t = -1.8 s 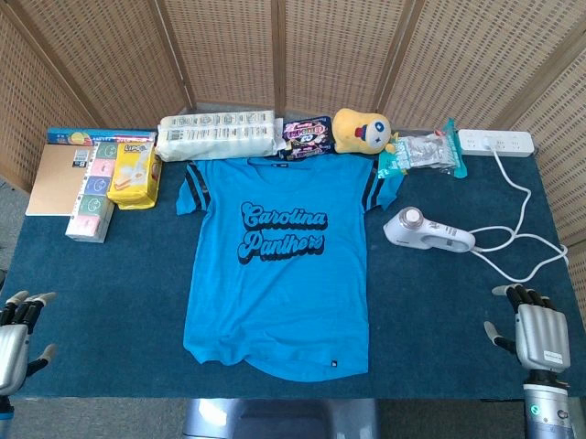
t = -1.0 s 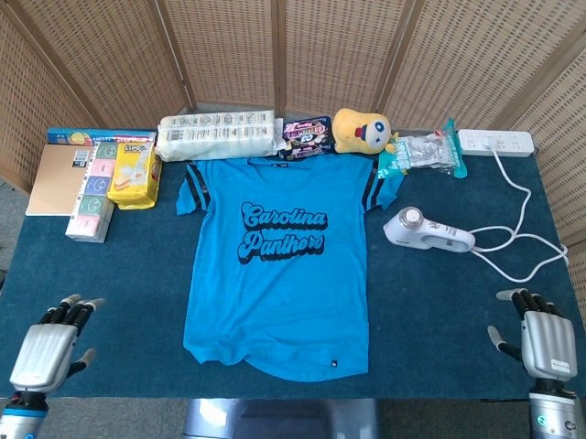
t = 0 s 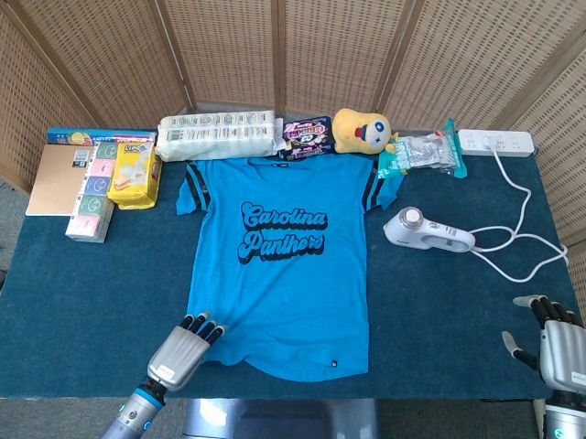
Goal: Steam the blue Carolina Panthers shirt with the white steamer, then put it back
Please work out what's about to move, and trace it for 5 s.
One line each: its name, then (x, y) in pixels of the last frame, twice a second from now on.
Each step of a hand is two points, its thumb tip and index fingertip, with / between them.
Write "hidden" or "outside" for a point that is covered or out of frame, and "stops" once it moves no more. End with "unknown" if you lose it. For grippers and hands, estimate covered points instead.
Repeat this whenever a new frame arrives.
left robot hand: (208, 350)/(224, 327) (223, 342)/(241, 317) (227, 338)/(236, 326) (228, 339)/(237, 327) (229, 339)/(238, 328) (229, 339)/(238, 328) (228, 339)/(237, 328) (228, 338)/(236, 327) stops
right robot hand: (505, 333)/(515, 301) (510, 332)/(521, 304) (505, 326)/(515, 298) (469, 293)/(479, 250) (439, 264)/(448, 211) (432, 253)/(438, 202) (433, 246)/(435, 200) (434, 244)/(434, 202) (435, 239)/(435, 207) (434, 236)/(435, 211) (426, 235)/(429, 210)

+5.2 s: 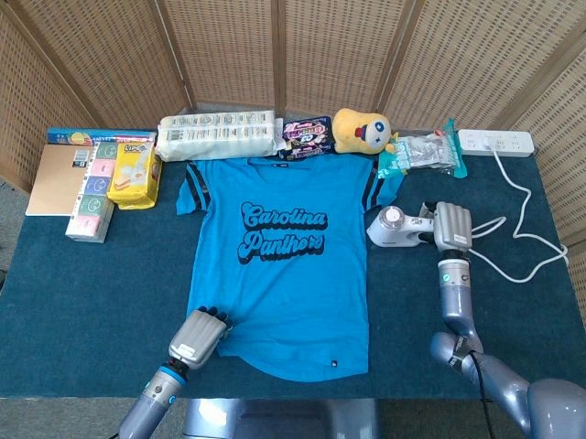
white handheld steamer: (410, 229) (384, 242) (362, 268) (345, 285) (322, 297) (322, 293) (341, 269) (357, 249) (344, 256) (339, 292) (342, 317)
right robot hand: (421, 235)/(425, 209) (399, 248)/(401, 221) (374, 272)/(372, 245) (356, 290)/(351, 262) (332, 302)/(325, 274) (332, 297)/(325, 269) (351, 275)/(345, 248) (365, 254)/(361, 229) (353, 262)/(347, 236) (350, 295)/(341, 268) (354, 321)/(344, 294)

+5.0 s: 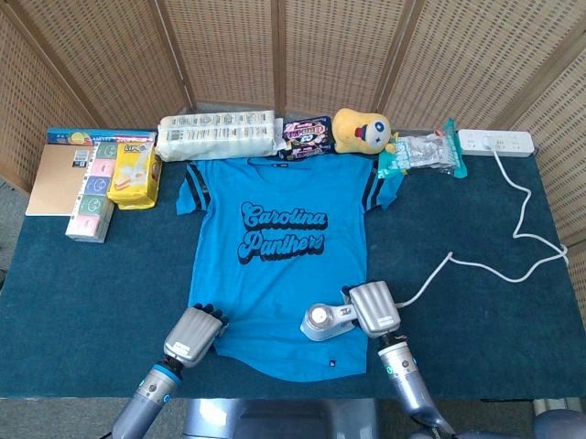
white handheld steamer: (342, 317) (325, 307) (317, 295) (324, 277) (329, 269) (318, 279) (312, 296) (338, 282) (320, 289) (336, 273) (380, 240)
right robot hand: (354, 321)/(344, 294) (335, 309)/(325, 282) (326, 296)/(316, 268) (333, 277)/(326, 252) (338, 270)/(331, 244) (327, 281)/(319, 256) (323, 297)/(313, 271) (346, 285)/(339, 258) (328, 290)/(321, 263) (344, 275)/(341, 248) (389, 245)/(393, 218)

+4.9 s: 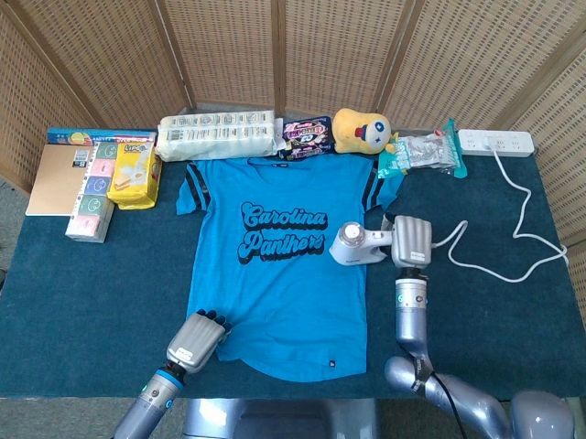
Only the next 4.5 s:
white handheld steamer: (373, 243) (410, 225) (427, 225) (418, 228) stops
left robot hand: (223, 338)/(231, 327) (223, 338)/(230, 327) (219, 338)/(226, 327) (221, 338)/(227, 327) (221, 338)/(228, 327) (222, 340)/(230, 329) (220, 342)/(228, 331) (218, 344)/(234, 324) (179, 340)/(198, 305) (116, 338)/(127, 294)
right robot hand: (383, 249)/(385, 221) (417, 230)/(424, 203) (434, 230)/(445, 202) (426, 234)/(435, 194) (424, 239)/(433, 183) (429, 243)/(437, 187) (419, 248)/(427, 193) (431, 258)/(441, 203) (452, 275)/(462, 226) (475, 297)/(485, 255)

